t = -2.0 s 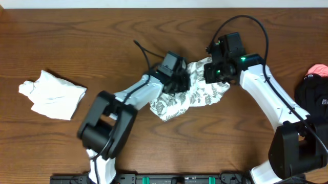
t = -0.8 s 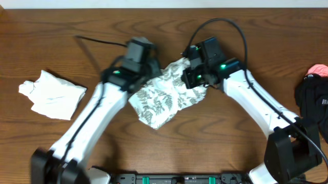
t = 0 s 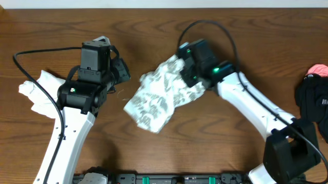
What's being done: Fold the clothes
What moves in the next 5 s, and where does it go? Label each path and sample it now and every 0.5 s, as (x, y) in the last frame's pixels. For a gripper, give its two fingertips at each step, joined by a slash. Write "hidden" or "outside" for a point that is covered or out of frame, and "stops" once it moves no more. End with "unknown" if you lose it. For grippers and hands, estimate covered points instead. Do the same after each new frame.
white leaf-print garment: (164, 94) (171, 89) (173, 87) (174, 87) (176, 88) (179, 90) (184, 88) (187, 87) (188, 87) (188, 89) (177, 80)
robot's left gripper: (119, 66)/(125, 64) (121, 71)/(134, 67) (147, 70)/(160, 71) (159, 88)/(173, 85) (178, 99)/(180, 99) (172, 104)/(173, 104) (157, 74)/(159, 73) (150, 97)/(161, 90) (161, 98)/(175, 87) (165, 88)/(179, 74) (172, 91)/(184, 80)
robot's right gripper: (185, 71)/(186, 71) (194, 76)/(217, 73) (198, 79)/(219, 89) (199, 74)/(220, 81) (201, 50)/(202, 49) (192, 80)/(192, 80) (192, 94)/(194, 94) (192, 79)/(206, 79) (194, 83)/(203, 83) (196, 91)/(196, 91) (188, 93)/(189, 93)

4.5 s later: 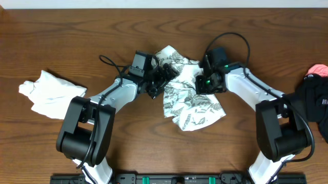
white leaf-print garment: (188, 89) (177, 80) (166, 71) (150, 66) (111, 78) (71, 91) (54, 96) (52, 97) stops
robot's left gripper: (165, 88)/(179, 74) (172, 91)/(184, 80) (179, 86)/(180, 86) (150, 54)/(151, 53) (73, 54)/(74, 53) (39, 85)/(39, 84) (25, 109)/(31, 86) (13, 94)/(19, 80) (44, 101)/(44, 101) (33, 82)/(37, 74) (61, 88)/(74, 85)
robot's right gripper: (196, 91)/(196, 91) (188, 93)/(189, 93) (186, 93)/(205, 93) (214, 69)/(234, 72) (213, 69)/(233, 72) (213, 70)/(233, 74) (214, 72)/(233, 76) (213, 69)/(233, 72) (213, 71)/(233, 74) (211, 71)/(230, 70) (209, 52)/(229, 46)

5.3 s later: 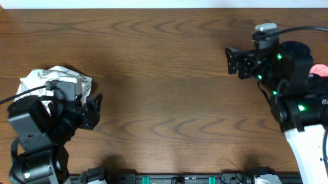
robot's left gripper: (84, 91)/(101, 94) (82, 81)/(113, 88) (87, 81)/(115, 86) (90, 81)/(117, 87) (89, 82)/(117, 87) (90, 82)/(117, 87) (90, 82)/(117, 87) (90, 82)/(117, 87) (87, 85)/(115, 91) (88, 107)/(116, 111) (98, 118)/(123, 122)
robot's right gripper: (227, 49)/(253, 43) (229, 62)/(258, 60) (223, 67)/(250, 66) (227, 68)/(255, 65) (258, 99)/(291, 103) (241, 113)/(269, 114) (232, 116)/(258, 117) stops

